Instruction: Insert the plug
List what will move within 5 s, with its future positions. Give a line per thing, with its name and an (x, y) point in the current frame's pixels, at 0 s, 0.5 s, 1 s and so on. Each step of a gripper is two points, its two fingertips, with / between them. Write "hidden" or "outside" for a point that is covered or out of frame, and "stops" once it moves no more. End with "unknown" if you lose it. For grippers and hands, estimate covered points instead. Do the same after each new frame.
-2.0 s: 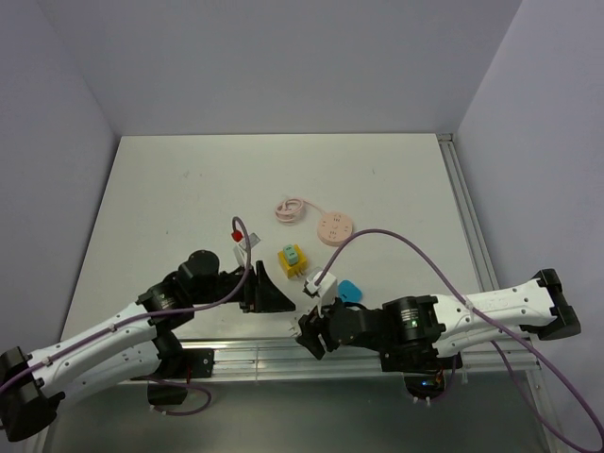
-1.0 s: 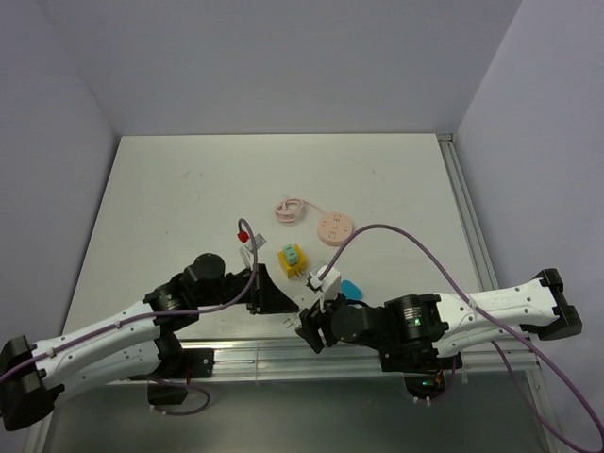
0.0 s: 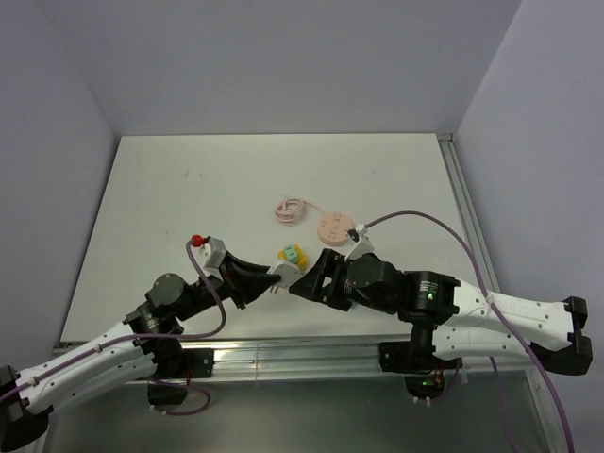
white plug adapter: (285, 276) (287, 277) (287, 277) (288, 277) (287, 277) (286, 277) (286, 277) (286, 277) (287, 277) (293, 270) (311, 242)
robot's left gripper: (277, 271)/(279, 274) (280, 273)/(282, 277) (280, 271)/(282, 275) (280, 268)/(286, 282) (277, 271)/(283, 288) (282, 277)/(285, 287) (283, 278)/(285, 284) (280, 276)/(285, 289) (284, 281)/(286, 286) (270, 267)/(282, 286) (244, 258)/(258, 265)
robot's right gripper: (291, 287)/(311, 294) (280, 266)/(305, 276) (275, 267)/(298, 276) (275, 267)/(295, 274) (278, 268)/(296, 275) (276, 268)/(294, 275) (276, 269)/(295, 275) (275, 270)/(293, 276) (278, 270)/(296, 277) (283, 265)/(302, 271) (316, 218)/(340, 225)

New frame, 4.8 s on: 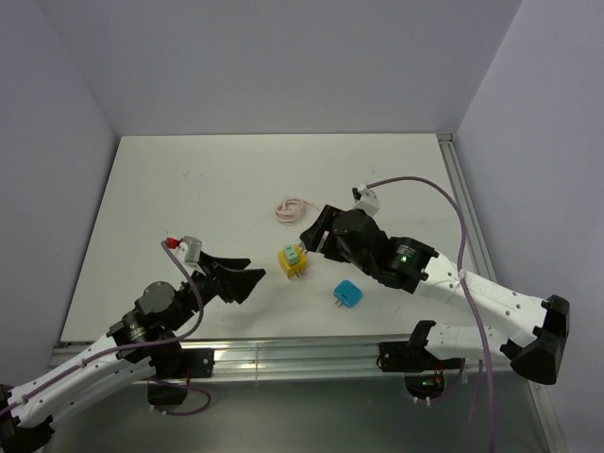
robot's right gripper: (303, 235)/(325, 242) (328, 200)/(351, 206) (329, 197)/(351, 203) (329, 200)/(351, 205) (329, 206)/(351, 210) (329, 206)/(351, 211) (329, 206)/(351, 210) (328, 207)/(350, 211) (328, 208)/(350, 212) (327, 212)/(349, 217) (327, 213)/(349, 217)

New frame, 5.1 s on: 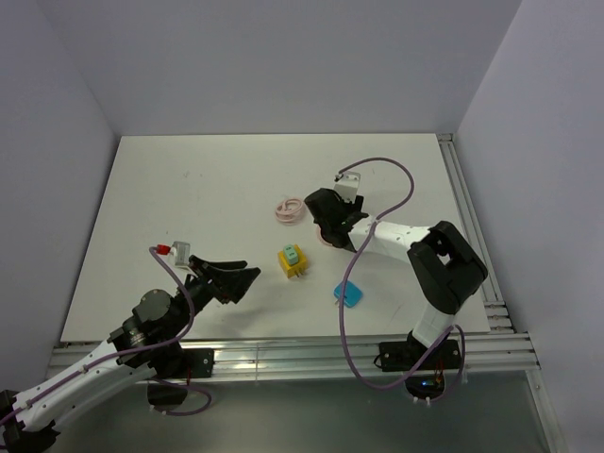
white plug adapter: hidden hidden hidden hidden hidden hidden (335, 233) (334, 233) (334, 233) (322, 251) (293, 294)
robot's left gripper: (245, 262)/(258, 268) (246, 263)/(259, 269) (247, 263)/(259, 269) (249, 265)/(262, 271) (252, 267)/(265, 272) (252, 267)/(266, 272) (252, 267)/(265, 273) (252, 267)/(265, 273) (252, 267)/(265, 273) (253, 266)/(268, 272) (274, 302)/(280, 297)
robot's right gripper: (327, 212)/(349, 217) (327, 212)/(349, 215) (321, 230)/(343, 232) (327, 234)/(350, 235) (330, 235)/(352, 236) (330, 234)/(352, 234) (325, 230)/(350, 230) (325, 231)/(350, 230) (324, 229)/(346, 228) (311, 240)/(331, 233) (291, 314)/(297, 293)

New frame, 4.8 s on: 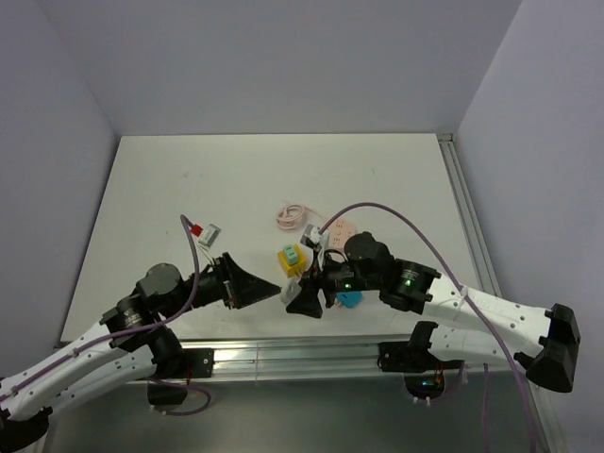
white plug adapter: (292, 291) (296, 300) (298, 306) (298, 308) (294, 297) (292, 285) (288, 289) (288, 291) (295, 293) (297, 307) (295, 314)
robot's left gripper: (272, 287)/(280, 287) (279, 306)/(280, 295) (289, 305)/(290, 294) (292, 305)/(293, 301) (289, 300)/(290, 298) (286, 293)/(286, 293) (279, 300)/(278, 301) (283, 298)/(283, 298) (288, 295)/(290, 298) (280, 288)/(282, 301) (292, 296)/(292, 304)
robot's right gripper: (287, 307)/(295, 287) (295, 314)/(301, 292) (292, 326)/(297, 302) (292, 322)/(298, 298) (296, 314)/(313, 289) (310, 302)/(324, 283) (292, 291)/(300, 278) (294, 286)/(294, 284) (301, 290)/(302, 288) (307, 309)/(307, 306) (302, 313)/(302, 310)

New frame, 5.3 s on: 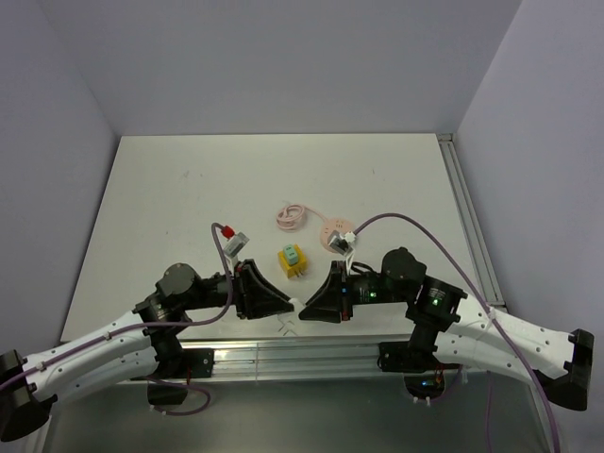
white plug adapter: (292, 314) (293, 317) (295, 320) (295, 319) (295, 316) (316, 275) (348, 230) stops
robot's left gripper: (293, 302)/(293, 305) (295, 307)/(294, 308) (295, 304)/(295, 306) (295, 304)/(295, 305) (293, 299)/(293, 307) (243, 264)/(257, 272) (245, 268)/(260, 275) (251, 266)/(265, 273) (249, 265)/(263, 273) (247, 266)/(261, 275) (244, 266)/(258, 276)
robot's right gripper: (299, 314)/(300, 311) (292, 322)/(293, 313) (290, 325)/(291, 317) (287, 329)/(288, 324) (286, 328)/(286, 324) (303, 277)/(307, 276) (344, 219)/(349, 220) (353, 227)/(358, 228) (347, 231)/(353, 232) stops

